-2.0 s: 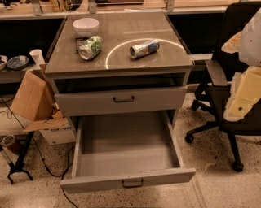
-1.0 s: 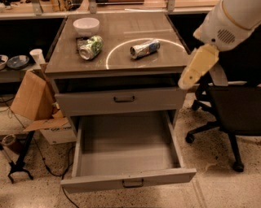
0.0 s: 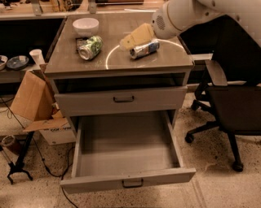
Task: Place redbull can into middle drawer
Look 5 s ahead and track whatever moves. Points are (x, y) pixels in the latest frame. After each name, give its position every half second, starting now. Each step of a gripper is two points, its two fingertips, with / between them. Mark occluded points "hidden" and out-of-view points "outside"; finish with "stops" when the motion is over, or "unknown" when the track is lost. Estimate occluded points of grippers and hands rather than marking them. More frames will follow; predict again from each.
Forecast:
robot gripper with yellow fingers: (122, 46)/(152, 37) (111, 37)/(145, 31) (110, 36)/(145, 31) (107, 36)/(151, 38) (107, 35)/(155, 42) (110, 33)/(156, 41) (113, 35)/(158, 42) (116, 37)/(160, 44) (117, 37)/(160, 44) (119, 38)/(161, 45) (122, 42)/(164, 48)

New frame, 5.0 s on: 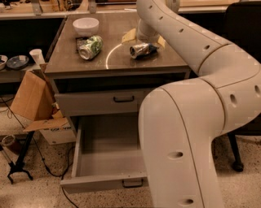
silver and blue Red Bull can: (145, 49) (149, 48) (154, 47) (157, 48) (160, 51) (162, 58) (163, 74) (162, 77) (161, 81) (169, 103) (173, 126)
robot gripper with yellow fingers: (122, 42)/(164, 48) (132, 42)/(164, 47) (142, 42)/(165, 46) (150, 44)/(165, 47) (153, 48)/(163, 52) (156, 56)/(163, 60) (158, 72)/(164, 74) (158, 75)/(164, 77) (156, 79)/(162, 81) (163, 101)/(169, 103) (168, 124)/(173, 126)

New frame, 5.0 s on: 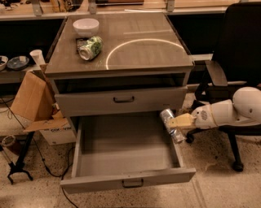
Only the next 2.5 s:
silver and blue Red Bull can: (173, 126) (163, 136) (153, 142) (148, 143) (146, 144) (146, 144)
robot gripper with yellow fingers: (168, 124)/(173, 126) (160, 133)/(164, 137) (149, 139)/(154, 143) (144, 139)/(150, 144) (142, 140)/(148, 144) (142, 141)/(147, 144)

